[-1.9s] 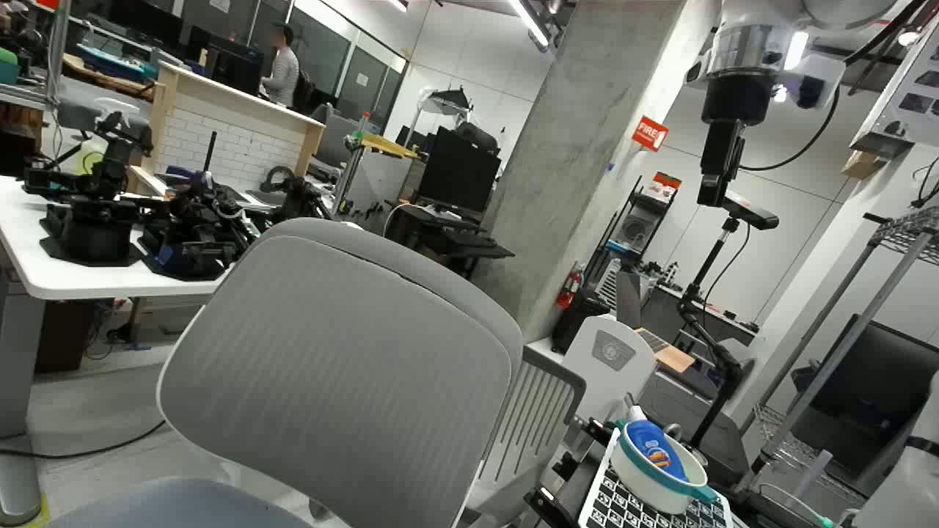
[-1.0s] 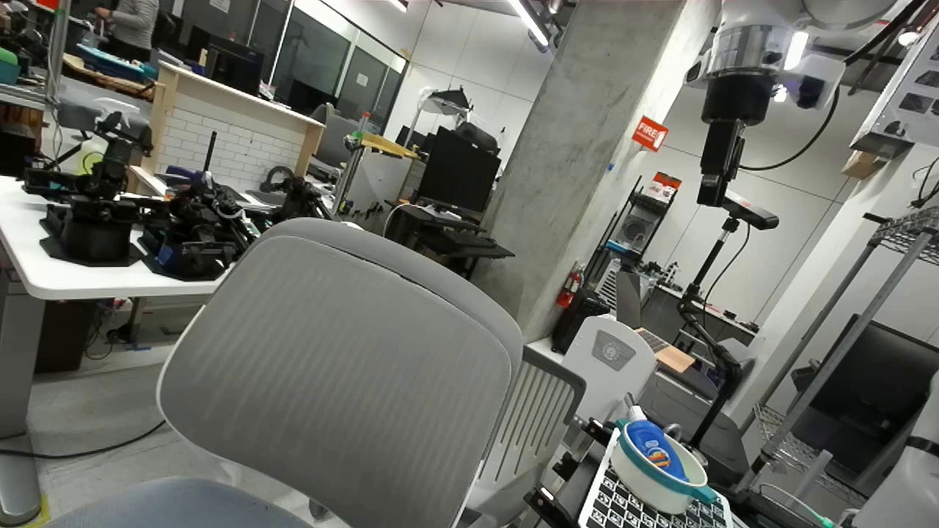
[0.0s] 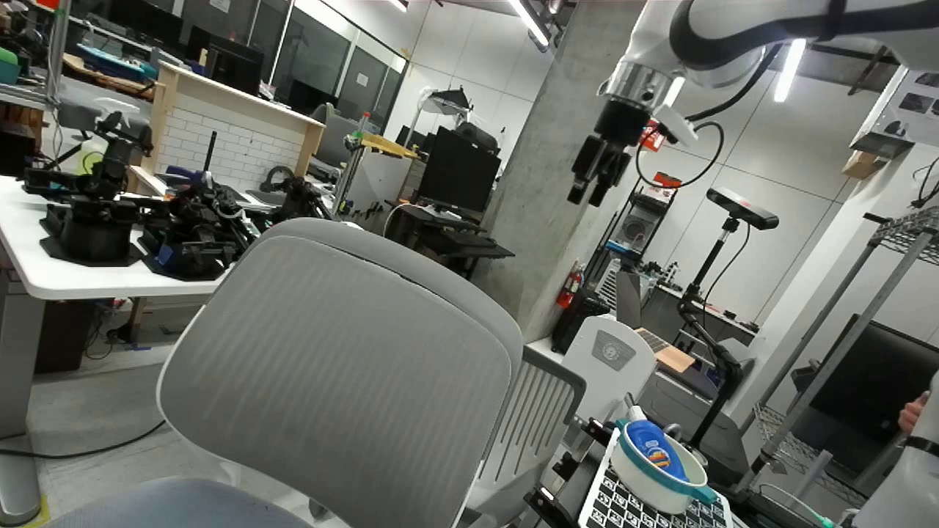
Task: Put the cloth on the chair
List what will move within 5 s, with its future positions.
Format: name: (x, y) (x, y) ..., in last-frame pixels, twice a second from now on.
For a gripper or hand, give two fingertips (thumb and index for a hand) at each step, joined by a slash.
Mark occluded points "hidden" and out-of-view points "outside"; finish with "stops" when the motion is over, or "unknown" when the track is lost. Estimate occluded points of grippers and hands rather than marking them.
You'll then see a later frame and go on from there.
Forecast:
red cloth: hidden hidden hidden hidden hidden hidden hidden (452, 229) (452, 164) (449, 146) (436, 187)
human hand: (926, 395)/(908, 406) (909, 416)/(893, 428) (901, 432)/(892, 446) (895, 439)/(891, 453) outside outside outside outside outside outside outside
gripper: (593, 204)/(574, 203) (525, 233)/(500, 232) (491, 269)/(459, 269) (478, 304)/(446, 305) (467, 310)/(453, 310) (465, 306)/(459, 306) (462, 274)/(456, 274) (488, 174)/(482, 172) (497, 111)/(491, 108) (486, 92)/(480, 88) (459, 159)/(452, 156)

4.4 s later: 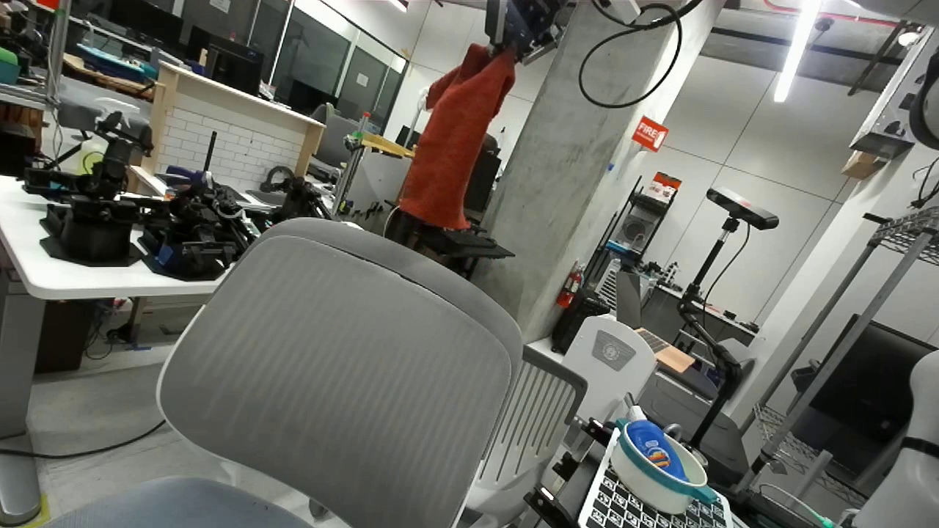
red cloth: (452, 138) (439, 179) (425, 220) (402, 272) (376, 317) (376, 317) (376, 317) (376, 317) (376, 316) (382, 310) (389, 301)
gripper: (492, 81)/(486, 77) (462, 150)/(455, 148) (454, 174)/(447, 172) (459, 192)/(439, 188) (470, 184)/(429, 175) (469, 179)/(426, 169) (463, 202)/(418, 195) (449, 248)/(401, 246) (447, 263)/(403, 262) (436, 260)/(417, 260) (429, 252)/(422, 251)

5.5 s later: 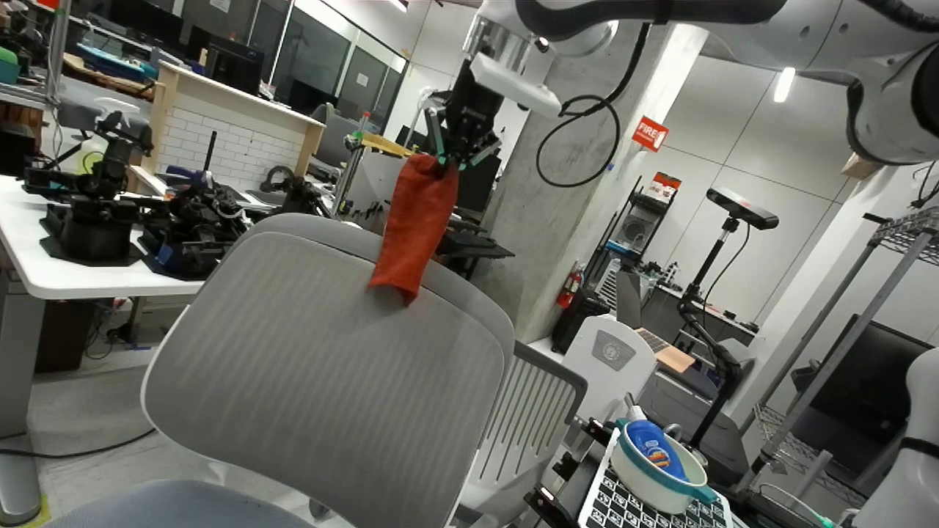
red cloth: (415, 227) (458, 215) (475, 216) (456, 234) (446, 245) (446, 261) (482, 298) (490, 306) (479, 297) (469, 287) hidden
gripper: (448, 181)/(441, 179) (497, 156)/(491, 153) (503, 172)/(497, 170) (468, 191)/(462, 190) (452, 202)/(445, 201) (470, 214)/(463, 214) (507, 265)/(500, 265) (531, 285)/(525, 285) (515, 267)/(509, 266) (500, 261)/(494, 258) (510, 263)/(484, 254)

